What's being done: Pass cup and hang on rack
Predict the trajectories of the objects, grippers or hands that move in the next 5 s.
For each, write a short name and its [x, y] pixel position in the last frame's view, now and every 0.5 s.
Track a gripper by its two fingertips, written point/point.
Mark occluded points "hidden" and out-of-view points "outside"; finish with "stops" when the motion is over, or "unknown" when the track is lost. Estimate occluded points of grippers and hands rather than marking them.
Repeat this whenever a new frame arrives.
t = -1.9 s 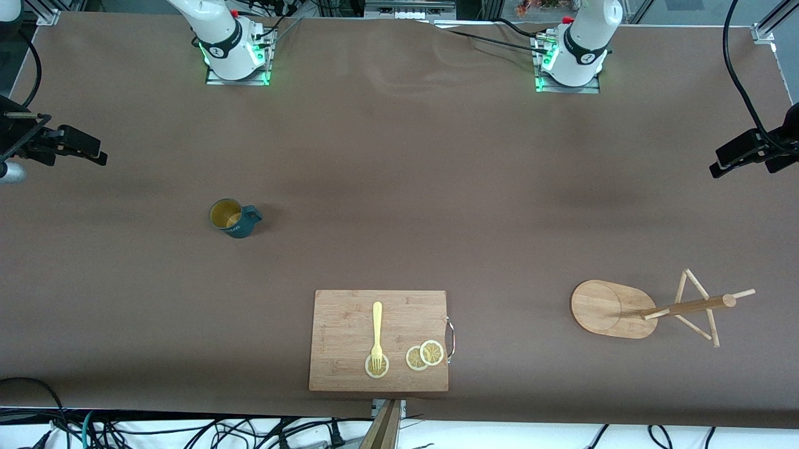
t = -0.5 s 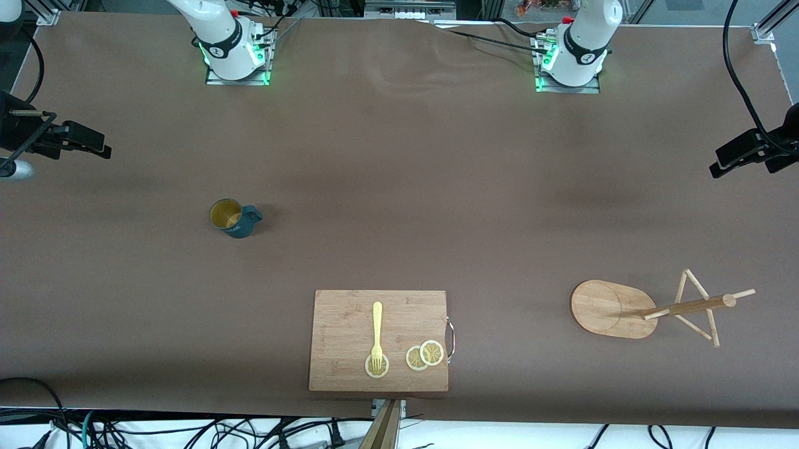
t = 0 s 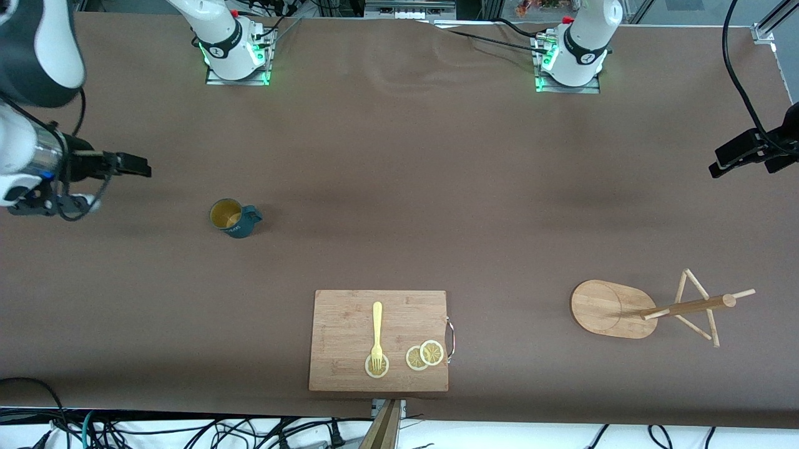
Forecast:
teal mug with yellow inside: [233, 218] [233, 218] [233, 218] [236, 218] [254, 221] [334, 225] [405, 222] [431, 213] stops
robot's left gripper: [713, 172]/[765, 168] [711, 172]/[762, 168] [719, 174]/[770, 168] [716, 174]/[767, 169] [714, 174]/[765, 169] [713, 175]/[764, 170] [714, 177]/[764, 171] [728, 175]/[777, 167] [730, 174]/[779, 166] [712, 184]/[758, 177] [663, 198]/[709, 205]
robot's right gripper: [104, 173]/[147, 171] [153, 206]/[191, 202] [189, 216]/[221, 212] [208, 219]/[217, 218] [221, 220]/[223, 220] [304, 219]/[305, 219] [394, 220]/[395, 220] [414, 207]/[415, 207] [410, 202]/[428, 202] [397, 197]/[434, 198] [313, 201]/[355, 204]

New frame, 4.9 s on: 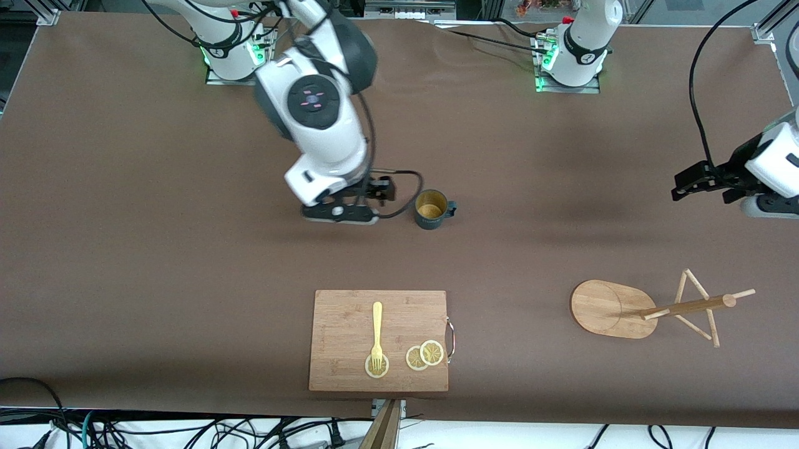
robot's left gripper: [673, 196]/[720, 199] [624, 208]/[665, 224] [582, 211]/[615, 238] [544, 199]/[567, 232] [522, 198]/[533, 233] [515, 205]/[520, 238] [499, 199]/[500, 230] [485, 193]/[485, 223] [468, 187]/[468, 217] [459, 192]/[459, 221] [454, 194]/[454, 219]
robot's right gripper: [336, 199]/[377, 202] [201, 217]/[245, 218] [82, 210]/[128, 213] [73, 155]/[116, 158] [64, 146]/[109, 150] [62, 154]/[107, 158] stops

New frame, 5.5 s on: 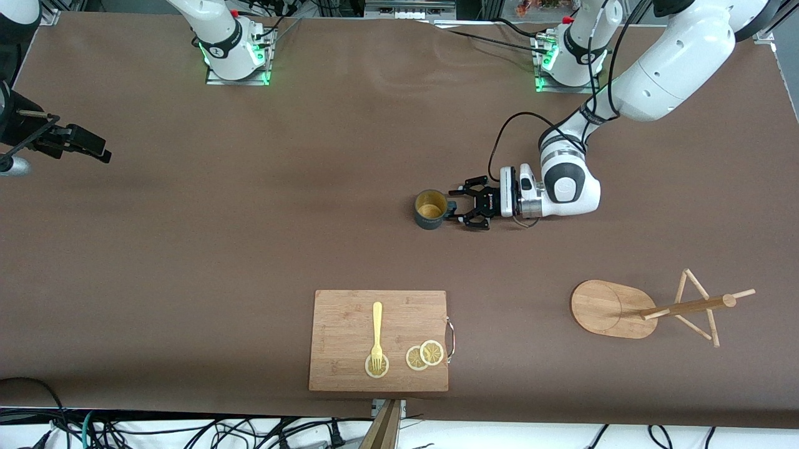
teal mug with yellow inside: [432, 210] [432, 210] [432, 210] [434, 212] [449, 205] [475, 177] [530, 146] [579, 134] [613, 148] [632, 167] [647, 191]
robot's left gripper: [448, 195]/[448, 217] [446, 199]/[446, 214] [445, 204]/[445, 210] [447, 206]/[447, 213] [457, 207]/[457, 214] [485, 174]/[485, 182] [546, 140]/[544, 148] [593, 124]/[590, 133] [629, 136]/[625, 144] [649, 155]/[643, 162] [665, 177]/[657, 182]

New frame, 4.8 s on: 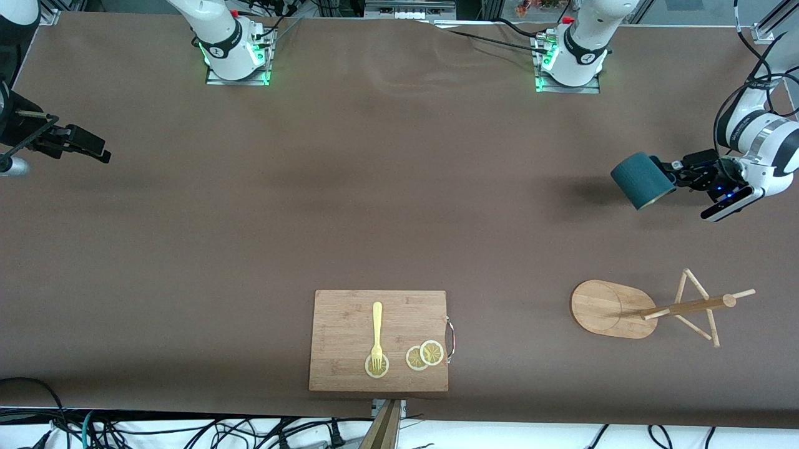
teal mug with yellow inside: [644, 180] [653, 213] [662, 223] [669, 231] [676, 239] [684, 249] [690, 259] [690, 264] [685, 271] [680, 278] [679, 278]
robot's left gripper: [661, 167]/[654, 172] [670, 199]/[662, 202] [680, 209]/[672, 211] [696, 218]/[687, 219] [694, 226]/[685, 227] [706, 235]/[696, 235] [712, 245]/[702, 245] [712, 249]/[702, 249] [717, 252]/[702, 251] [743, 251]/[697, 249] [763, 228]/[721, 232]

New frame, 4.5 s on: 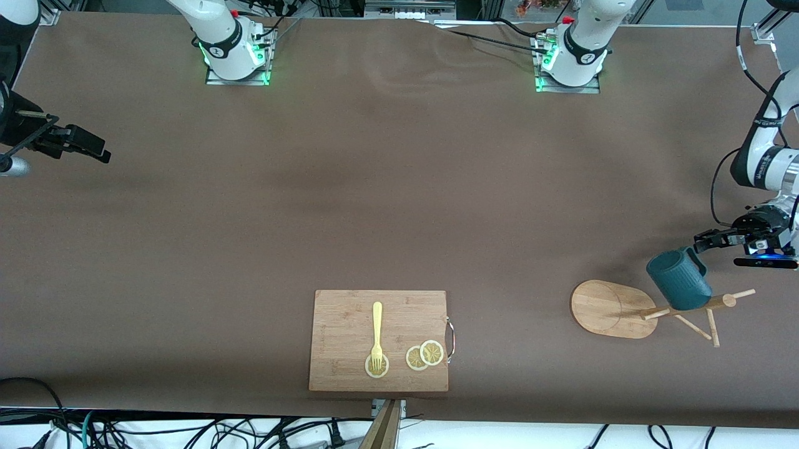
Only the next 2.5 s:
robot's left gripper: [745, 250]/[698, 249] [765, 225]/[723, 229] [785, 180]/[763, 192] [758, 143]/[773, 158] [707, 138]/[743, 142] [677, 136]/[725, 134]

